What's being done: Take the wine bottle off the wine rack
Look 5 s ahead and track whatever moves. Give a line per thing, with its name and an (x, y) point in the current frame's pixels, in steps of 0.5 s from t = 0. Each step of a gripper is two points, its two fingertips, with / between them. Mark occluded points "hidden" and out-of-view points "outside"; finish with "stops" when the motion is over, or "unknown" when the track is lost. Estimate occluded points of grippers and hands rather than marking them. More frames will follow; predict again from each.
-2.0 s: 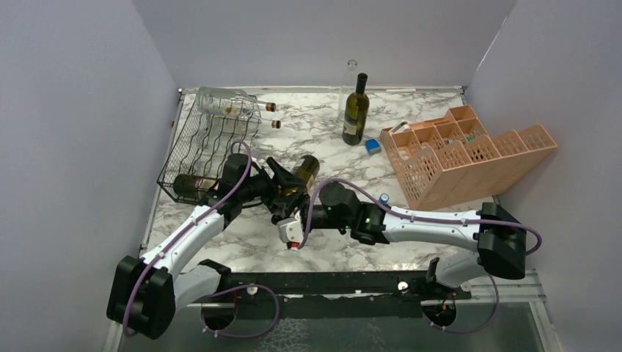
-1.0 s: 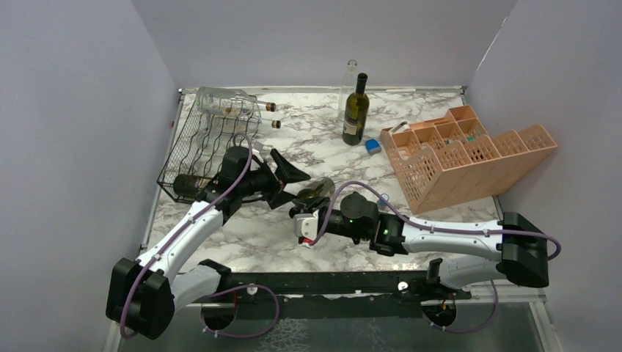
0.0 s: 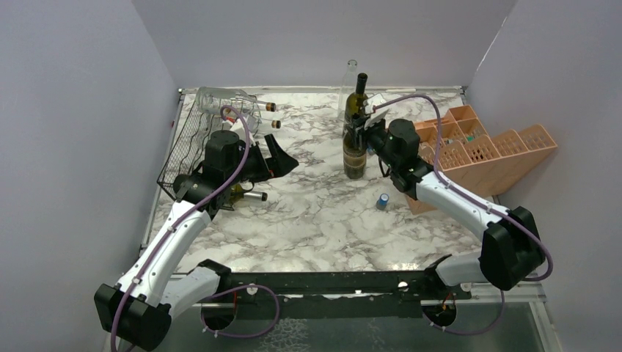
dark wine bottle with brown label: (355, 153) (355, 140) (358, 134) stops
robot's left gripper: (275, 167)/(297, 162) (274, 167)/(297, 163) (274, 167)/(297, 163) (275, 167)/(297, 162) (265, 154)/(290, 147) (234, 131)/(257, 114) (237, 136)/(259, 120) (229, 142)/(256, 134) (224, 149)/(252, 143) (233, 160)/(259, 152) (225, 148)/(252, 142)
robot's right gripper: (347, 124)/(355, 119) (353, 109)/(361, 106) (358, 106)/(365, 103) (351, 112)/(376, 101) (369, 126)/(397, 116) (377, 136)/(403, 140) (377, 140)/(403, 135) (331, 170)/(349, 155) (267, 200)/(280, 183) (253, 202)/(264, 187) (252, 208)/(261, 196)

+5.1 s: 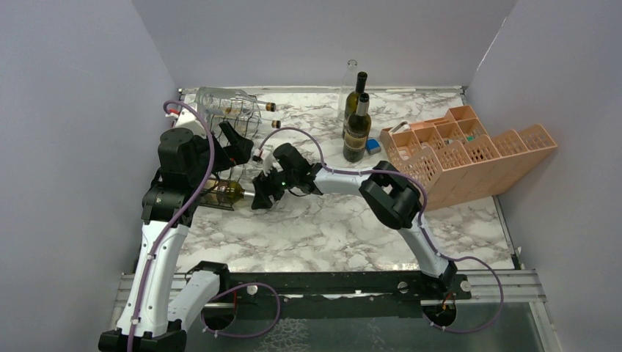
green wine bottle with silver neck: (215, 191) (215, 191) (215, 191) (223, 192) (247, 196) (280, 199) (303, 199) (315, 203) stops
robot's left gripper: (224, 148)/(251, 141) (223, 148)/(251, 142) (222, 149)/(249, 142) (224, 154)/(251, 147) (224, 154)/(251, 147) (241, 153)/(267, 152) (288, 182)/(305, 204) (324, 195)/(326, 226) (332, 193)/(334, 222) (331, 191)/(336, 216) (326, 185)/(337, 208)
robot's right gripper: (252, 209)/(260, 198) (247, 206)/(251, 198) (248, 206)/(251, 202) (256, 207)/(259, 202) (283, 209)/(285, 205) (313, 209)/(317, 206) (336, 206)/(341, 203) (347, 213)/(353, 210) (350, 214)/(355, 210) (343, 204)/(358, 196) (343, 179)/(363, 175)

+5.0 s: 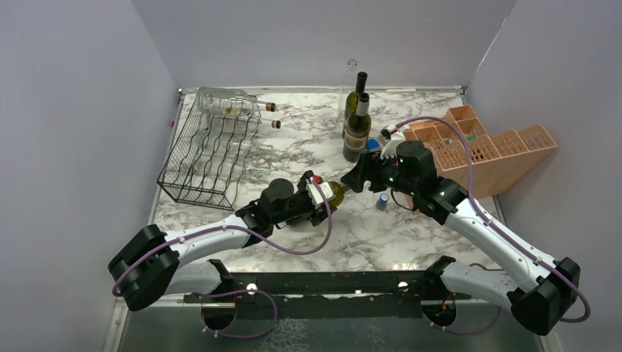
green wine bottle with silver neck: (318, 202) (319, 201) (322, 199) (354, 169) (361, 160) (363, 156) stops
robot's left gripper: (326, 185)/(337, 207) (326, 184)/(338, 205) (326, 180)/(341, 206) (315, 162)/(336, 187) (290, 150)/(318, 168) (285, 148)/(313, 165) (280, 146)/(309, 162) (271, 143)/(301, 157) (239, 139)/(273, 146) (214, 140)/(249, 140) (199, 142)/(235, 138)
robot's right gripper: (343, 178)/(362, 175) (336, 175)/(347, 175) (336, 173)/(342, 173) (360, 146)/(368, 145) (363, 134)/(371, 133) (358, 133)/(376, 130) (356, 125)/(387, 120) (360, 141)/(388, 130) (329, 166)/(349, 150) (281, 198)/(298, 180) (255, 187)/(270, 168)

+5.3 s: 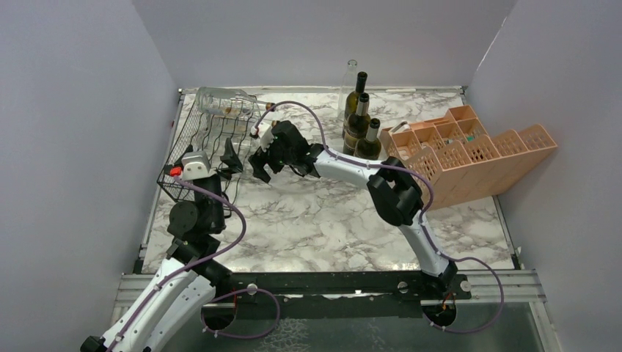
clear glass bottle: (211, 167) (211, 167) (215, 169) (229, 173) (260, 182) (294, 192) (311, 203) (316, 207) (317, 207) (318, 205) (319, 202)
robot's left gripper: (192, 144)/(228, 138) (191, 144)/(227, 137) (195, 144)/(230, 138) (197, 143)/(232, 138) (213, 139)/(248, 139) (268, 143)/(295, 160) (324, 186)/(330, 218) (336, 194)/(340, 223) (336, 195)/(341, 215) (336, 194)/(342, 212) (336, 191)/(342, 209)
robot's right gripper: (253, 177)/(267, 158) (251, 186)/(258, 170) (251, 185)/(255, 176) (264, 189)/(267, 183) (292, 193)/(296, 187) (334, 203)/(341, 198) (351, 212)/(358, 207) (349, 217)/(356, 212) (344, 214)/(355, 206) (343, 190)/(363, 182) (339, 182)/(350, 179)

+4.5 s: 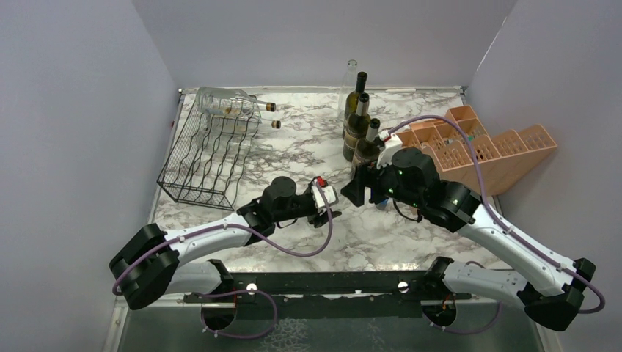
clear glass bottle: (318, 205) (319, 202) (334, 199) (357, 194) (367, 186) stops
robot's left gripper: (336, 194)/(342, 212) (336, 191)/(342, 209) (333, 180)/(345, 209) (296, 154)/(321, 177) (271, 146)/(301, 162) (268, 145)/(298, 160) (265, 145)/(296, 159) (253, 141)/(285, 152) (205, 142)/(240, 138) (174, 152)/(208, 139) (173, 152)/(207, 139)
robot's right gripper: (343, 189)/(363, 182) (339, 182)/(349, 179) (353, 184)/(361, 182) (369, 180)/(378, 179) (372, 167)/(381, 165) (369, 163)/(379, 161) (361, 167)/(387, 160) (361, 155)/(393, 144) (306, 149)/(330, 127) (260, 166)/(280, 145) (260, 169)/(276, 148)

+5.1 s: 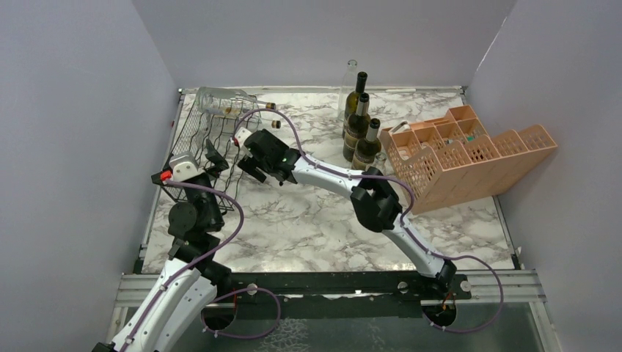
clear glass bottle: (213, 150) (213, 150) (221, 155) (233, 163) (246, 172) (264, 180) (286, 189) (304, 197) (306, 201) (307, 204) (308, 207)
robot's left gripper: (173, 152)/(207, 139) (174, 151)/(209, 139) (176, 151)/(210, 138) (178, 150)/(212, 138) (186, 146)/(221, 137) (218, 139)/(250, 140) (269, 144)/(294, 161) (302, 166)/(315, 197) (320, 190)/(324, 222) (331, 196)/(333, 226) (333, 201)/(334, 221)
robot's right gripper: (260, 169)/(276, 147) (256, 161)/(268, 139) (252, 162)/(258, 149) (262, 165)/(266, 157) (285, 187)/(288, 179) (313, 201)/(319, 195) (331, 204)/(338, 199) (341, 207)/(348, 201) (343, 213)/(348, 206) stops

